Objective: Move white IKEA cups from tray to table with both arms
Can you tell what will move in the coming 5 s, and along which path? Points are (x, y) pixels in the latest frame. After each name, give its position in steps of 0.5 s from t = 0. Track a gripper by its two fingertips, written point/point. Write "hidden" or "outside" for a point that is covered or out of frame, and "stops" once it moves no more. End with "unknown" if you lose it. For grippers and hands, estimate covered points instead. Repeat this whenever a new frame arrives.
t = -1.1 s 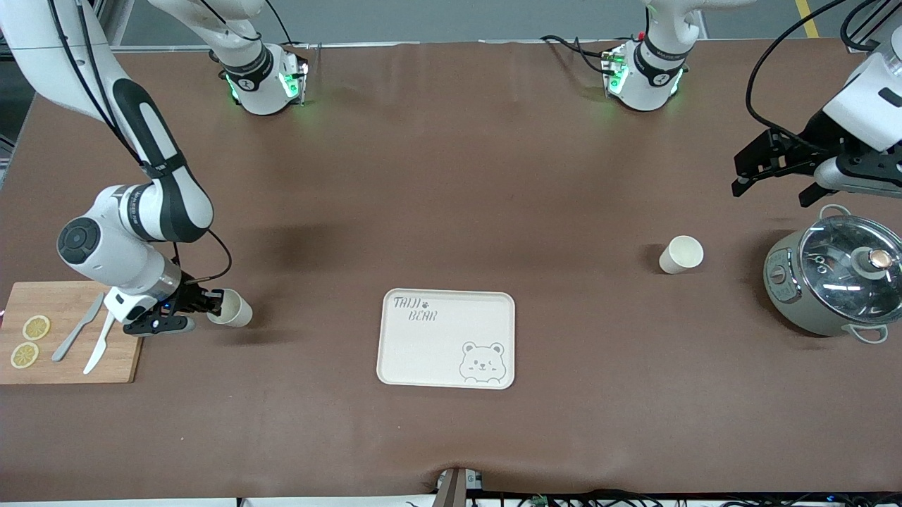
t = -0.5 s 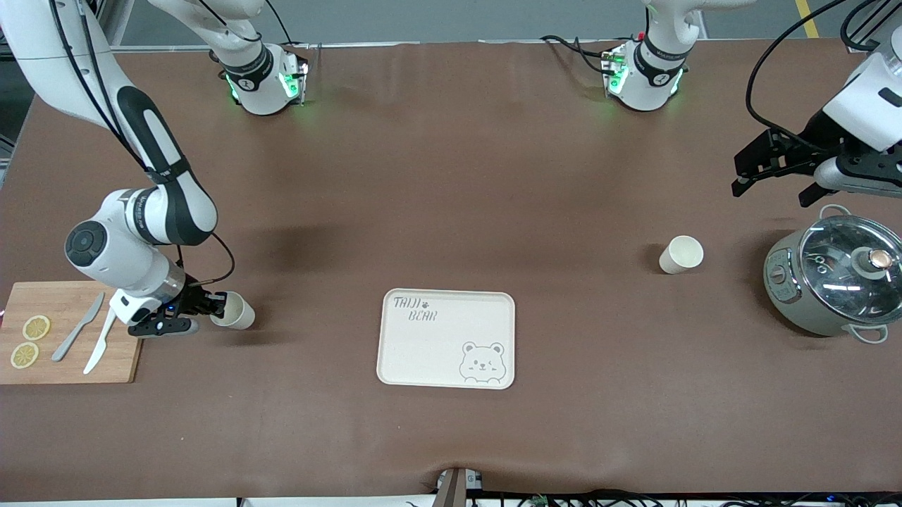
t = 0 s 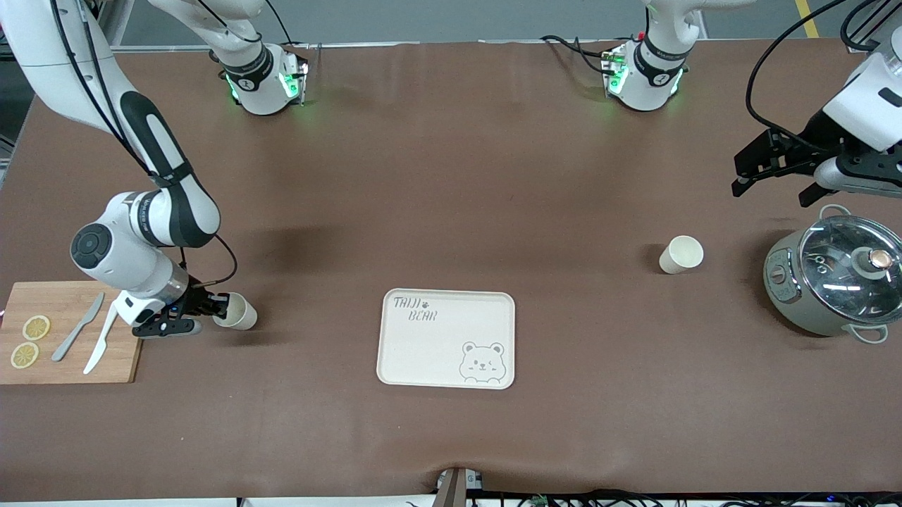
robot's left gripper: (736, 193)/(798, 202) (736, 193)/(798, 202) (736, 193)/(798, 202) (747, 193)/(809, 205) (785, 193)/(845, 205) (779, 185)/(840, 196) stops
robot's right gripper: (221, 315)/(222, 315) (215, 316)/(226, 315) (199, 316)/(234, 313) (170, 310)/(210, 305) (89, 260)/(140, 254) (28, 191)/(90, 186) (81, 176)/(140, 177) (37, 188)/(97, 186) (45, 185)/(105, 182) (17, 184)/(78, 185) (23, 184)/(84, 184)

